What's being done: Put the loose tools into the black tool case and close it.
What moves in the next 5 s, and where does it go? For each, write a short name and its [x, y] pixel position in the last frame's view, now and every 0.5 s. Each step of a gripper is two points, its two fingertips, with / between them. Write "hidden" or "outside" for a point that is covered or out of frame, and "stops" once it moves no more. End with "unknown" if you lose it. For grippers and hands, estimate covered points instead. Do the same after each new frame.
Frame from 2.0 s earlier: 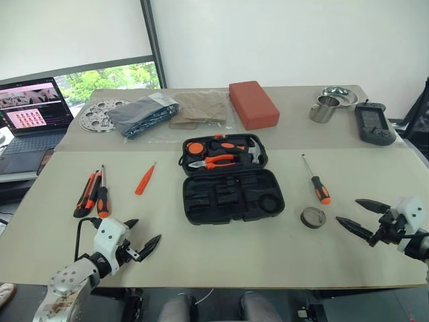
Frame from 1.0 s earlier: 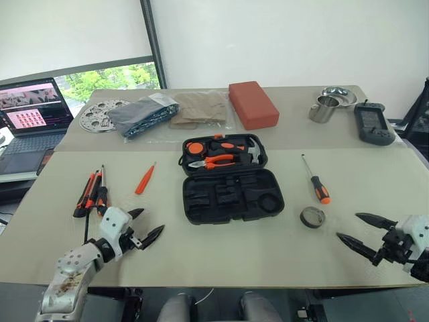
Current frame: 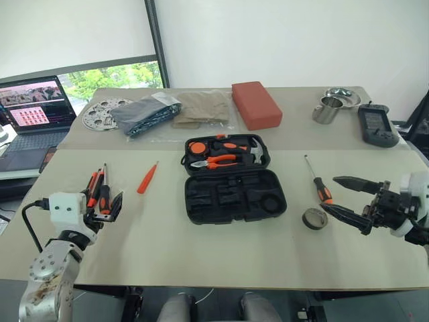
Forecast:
black and orange screwdriver: [105, 195] [105, 195] [108, 193] [113, 188] [153, 161] [216, 172] [227, 178] stops
orange and black utility knife: [90, 193] [90, 193] [93, 192] [95, 190] [97, 189] [95, 190] [96, 189] stops
left gripper: [89, 191]/[123, 192] [92, 201]/[120, 201] [103, 207]/[119, 206] [107, 205]/[119, 204] [139, 178]/[149, 185] [198, 174]/[201, 183] [210, 176]/[211, 187] [210, 173]/[210, 188] [214, 152]/[216, 165] [233, 166]/[234, 169] [235, 174]/[235, 178]
right gripper: [332, 178]/[319, 204] [318, 180]/[310, 213] [316, 178]/[309, 211] [322, 179]/[315, 211] [332, 174]/[326, 205] [345, 188]/[337, 216] [353, 191]/[341, 219] [354, 187]/[339, 214] [353, 184]/[338, 211] [355, 184]/[339, 211] [361, 187]/[344, 213]

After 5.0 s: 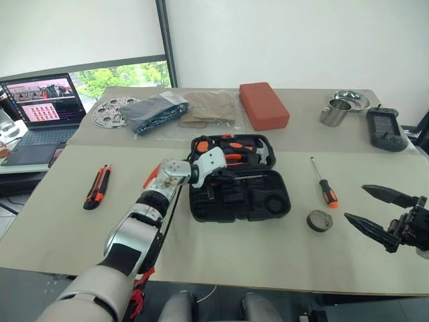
black and orange screwdriver: [224, 180] [223, 181] [222, 181] [221, 181] [221, 181] [222, 181] [217, 180] [217, 180] [214, 180] stops
black and orange screwdriver: [326, 187] [326, 187] [324, 187] [325, 185] [329, 184] [334, 182] [302, 153] [251, 173] [245, 183] [242, 184] [241, 184]
orange voltage tester pen: [153, 175] [153, 176] hidden [150, 177] [151, 176] [151, 176] [146, 177] [145, 177] [143, 177] [141, 178] [139, 178]
roll of black tape: [319, 221] [319, 221] [318, 220] [317, 220] [318, 220] [318, 220] [312, 217] [312, 217] [309, 217] stops
left gripper: [235, 174]/[235, 178] [234, 177]/[235, 180] [237, 158]/[238, 162] [226, 158]/[228, 172] [216, 159]/[219, 181] [206, 159]/[210, 189] [186, 157]/[193, 187] [158, 172]/[172, 201] [149, 178]/[166, 207] stops
right gripper: [361, 187]/[344, 213] [364, 188]/[347, 214] [365, 179]/[342, 198] [354, 179]/[333, 192] [347, 179]/[332, 190] [341, 180]/[331, 188] [304, 152]/[299, 161] [254, 168]/[254, 178] [249, 174]/[248, 188] [244, 165]/[244, 189] [236, 156]/[235, 171]

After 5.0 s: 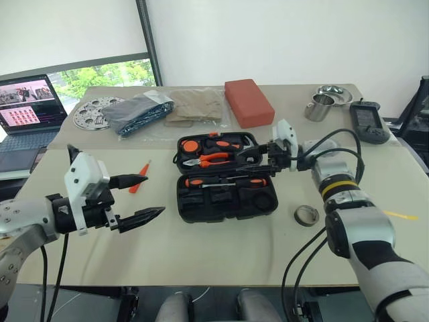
orange voltage tester pen: [139, 178] [138, 178] [138, 178] [139, 178] [143, 176] [143, 176] [145, 175] [157, 170] [197, 175] [209, 188] [214, 190]
left gripper: [148, 178]/[166, 208] [149, 176]/[165, 206] [148, 176]/[164, 206] [146, 176]/[164, 205] [127, 172]/[152, 186] [132, 171]/[156, 177] [142, 171]/[154, 174] [155, 166]/[162, 171] [190, 171]/[191, 180] [204, 184]/[205, 193] [208, 186]/[208, 194]
right gripper: [236, 154]/[235, 170] [233, 171]/[234, 179] [234, 174]/[235, 180] [235, 177]/[235, 182] [239, 148]/[236, 173] [248, 143]/[244, 169] [258, 145]/[253, 172] [278, 146]/[275, 172] [297, 158]/[293, 184] [305, 169]/[298, 195] [309, 168]/[301, 194]

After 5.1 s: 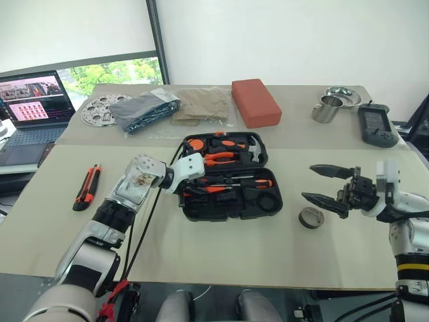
orange and black utility knife: [87, 188] [88, 188] [88, 188] [88, 188] [89, 188] [90, 187] [90, 187] [90, 187] [91, 186] [94, 185] [102, 179]
left gripper: [208, 186]/[208, 194] [211, 187]/[211, 195] [212, 187]/[212, 195] [217, 186]/[217, 193] [224, 185]/[224, 190] [231, 183]/[231, 187] [226, 176]/[226, 180] [220, 168]/[221, 172] [195, 153]/[197, 157] [83, 174]/[103, 189] [91, 174]/[108, 185]
right gripper: [309, 167]/[301, 193] [309, 164]/[301, 190] [309, 163]/[301, 190] [308, 163]/[300, 190] [308, 163]/[300, 190] [307, 164]/[299, 190] [307, 163]/[299, 190] [306, 163]/[298, 189] [303, 163]/[296, 190] [294, 159]/[290, 187] [294, 161]/[291, 188]

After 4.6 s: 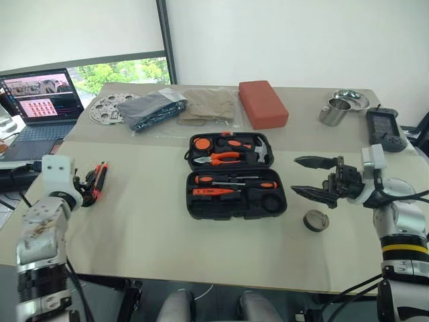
orange and black utility knife: [95, 185] [104, 178] [113, 171] [174, 173] [222, 203] [223, 204] [225, 205] stops
left gripper: [78, 177]/[99, 191] [93, 174]/[109, 184] [108, 171]/[120, 177] [168, 171]/[175, 181] [212, 201]/[214, 211] [220, 199]/[218, 212] [230, 196]/[223, 212] [238, 192]/[230, 208] [239, 190]/[239, 196] [238, 198]/[237, 203] [236, 194]/[235, 198]
right gripper: [294, 160]/[290, 187] [295, 161]/[291, 188] [295, 162]/[291, 190] [299, 163]/[295, 191] [302, 166]/[298, 194] [301, 166]/[297, 194] [301, 165]/[297, 194] [301, 164]/[297, 193] [302, 165]/[298, 193] [304, 167]/[299, 195] [306, 172]/[301, 199]

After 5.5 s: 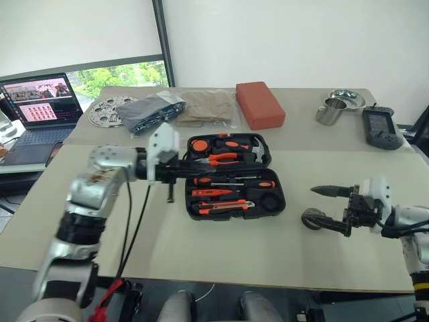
roll of black tape: [314, 219] [314, 219] [315, 220] [315, 221] [315, 220] [315, 220] [315, 220] [315, 220] [306, 209] [286, 194] [276, 197]
left gripper: [215, 166]/[215, 170] [202, 179]/[201, 193] [200, 179]/[200, 205] [200, 179]/[199, 213] [200, 179]/[199, 214] [200, 180]/[198, 214] stops
right gripper: [310, 189]/[305, 216] [313, 200]/[305, 226] [315, 207]/[306, 231] [316, 209]/[307, 231] [315, 209]/[307, 229] [314, 209]/[306, 227] [314, 209]/[306, 227] [313, 209]/[306, 226] [304, 199]/[297, 215] [284, 184]/[279, 202] [275, 187]/[270, 205]

